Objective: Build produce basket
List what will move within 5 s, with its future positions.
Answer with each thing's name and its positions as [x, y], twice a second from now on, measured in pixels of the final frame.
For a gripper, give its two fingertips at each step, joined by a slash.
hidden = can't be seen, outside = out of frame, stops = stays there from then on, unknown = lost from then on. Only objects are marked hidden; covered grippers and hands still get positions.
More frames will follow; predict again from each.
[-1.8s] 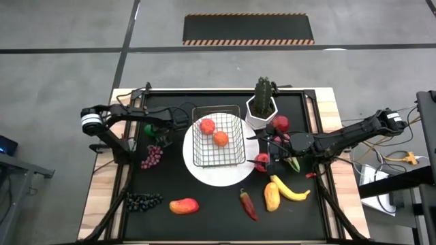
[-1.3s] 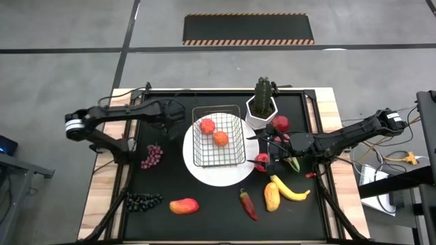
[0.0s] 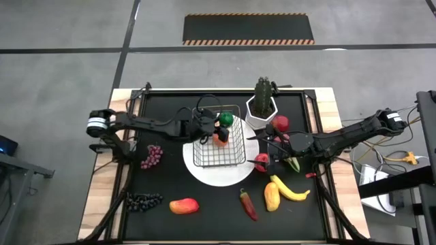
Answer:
red pomegranate: [263, 162] [263, 162] [263, 162] [263, 162] [263, 162] [263, 162] [263, 162] [263, 162] [263, 162] [263, 161] [258, 154]
left gripper: [227, 126]/[223, 114] [226, 126]/[223, 114] [229, 131]/[221, 116] [227, 141]/[221, 126] [226, 151]/[222, 135] [220, 154]/[218, 138] [211, 149]/[209, 132] [207, 147]/[204, 130] [205, 148]/[203, 131] [204, 149]/[203, 133] [201, 147]/[200, 131]
right gripper: [247, 161]/[247, 139] [247, 161]/[247, 139] [247, 161]/[247, 139] [247, 161]/[247, 140] [247, 161]/[248, 141] [253, 163]/[253, 144] [263, 168]/[261, 148] [265, 171]/[262, 152] [264, 170]/[262, 153] [264, 169]/[262, 154] [260, 161]/[259, 146]

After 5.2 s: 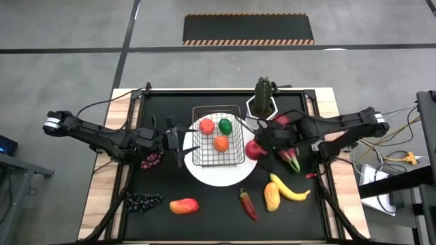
red pomegranate: [255, 150] [249, 141] [239, 142] [231, 143] [224, 142] [217, 142] [211, 140] [208, 140] stops
left gripper: [200, 146]/[198, 130] [199, 146]/[197, 130] [199, 146]/[197, 130] [199, 146]/[197, 130] [199, 146]/[197, 130] [199, 146]/[197, 130] [199, 146]/[197, 130] [199, 146]/[197, 130] [199, 147]/[197, 131] [201, 148]/[199, 132] [209, 151]/[207, 136]
right gripper: [258, 157]/[257, 142] [251, 148]/[252, 134] [242, 150]/[243, 136] [233, 150]/[235, 136] [226, 150]/[228, 135] [219, 149]/[221, 135] [212, 147]/[214, 133] [209, 148]/[211, 133] [214, 151]/[215, 132] [221, 154]/[220, 133] [235, 156]/[233, 140]

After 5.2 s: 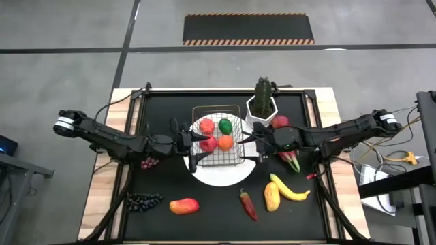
red-purple grape bunch: [152, 157] [152, 157] [152, 157] [152, 157] [153, 157] hidden hidden [225, 117] [221, 120] [219, 121] [218, 123]
left gripper: [213, 152]/[210, 137] [184, 152]/[181, 135] [161, 159]/[161, 142] [153, 163]/[157, 147] [151, 159]/[155, 151] [155, 153]/[158, 146] [171, 142]/[173, 135] [207, 128]/[205, 121] [222, 125]/[218, 118] [220, 127]/[214, 118] [219, 134]/[212, 123]
right gripper: [240, 157]/[238, 143] [241, 154]/[240, 146] [241, 153]/[240, 148] [241, 153]/[240, 148] [241, 153]/[240, 148] [241, 153]/[240, 148] [241, 153]/[240, 148] [242, 153]/[241, 148] [246, 152]/[246, 148] [249, 152]/[248, 148] [251, 153]/[250, 148]

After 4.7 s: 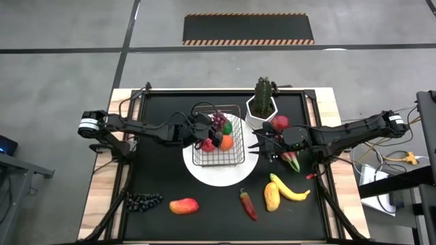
pink dragon fruit: [286, 150] [286, 150] [286, 150] [286, 150] [286, 149] [286, 148] [286, 146] [284, 143] [282, 143] [276, 141] [267, 142]
left gripper: [221, 128]/[213, 118] [218, 138]/[212, 127] [216, 149]/[212, 136] [213, 156]/[211, 143] [210, 152]/[208, 139] [206, 148]/[204, 135] stops
right gripper: [249, 152]/[248, 148] [252, 154]/[251, 149] [256, 156]/[254, 150] [260, 157]/[258, 149] [267, 156]/[267, 145] [274, 155]/[276, 140] [278, 153]/[282, 136] [279, 151]/[284, 135] [278, 150]/[282, 135] [272, 149]/[277, 134] [265, 149]/[270, 134]

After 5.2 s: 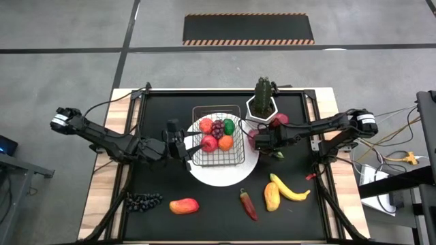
pink dragon fruit: [263, 142] [262, 139] [249, 136] [236, 133] [229, 138] [223, 148] stops
left gripper: [204, 146]/[202, 133] [204, 144]/[202, 131] [199, 141]/[193, 129] [194, 138]/[184, 126] [193, 137]/[181, 125] [197, 142]/[192, 130] [205, 155]/[202, 142] [213, 169]/[211, 156] [215, 166]/[213, 152] [221, 148]/[218, 135] [222, 146]/[223, 134]
right gripper: [261, 150]/[266, 134] [262, 147]/[266, 132] [248, 145]/[254, 130] [233, 143]/[242, 127] [226, 148]/[234, 131] [225, 153]/[229, 133] [235, 158]/[236, 145] [247, 164]/[247, 160] [243, 166]/[243, 163] [243, 169]/[243, 167] [243, 170]/[243, 167]

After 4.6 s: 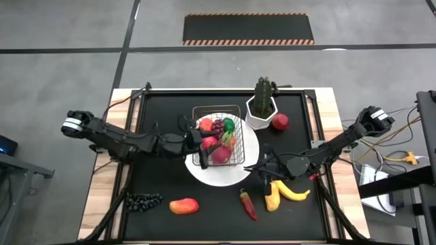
left gripper: [222, 144]/[219, 132] [222, 147]/[224, 134] [222, 149]/[228, 137] [221, 156]/[227, 146] [218, 163]/[219, 158] [212, 158]/[213, 155] [204, 151]/[204, 148] [196, 144]/[196, 142] stops
right gripper: [243, 170]/[243, 167] [243, 170]/[243, 167] [243, 170]/[243, 167] [244, 168]/[244, 165] [246, 158]/[248, 152] [253, 145]/[256, 134] [263, 138]/[265, 124] [273, 130]/[275, 114] stops

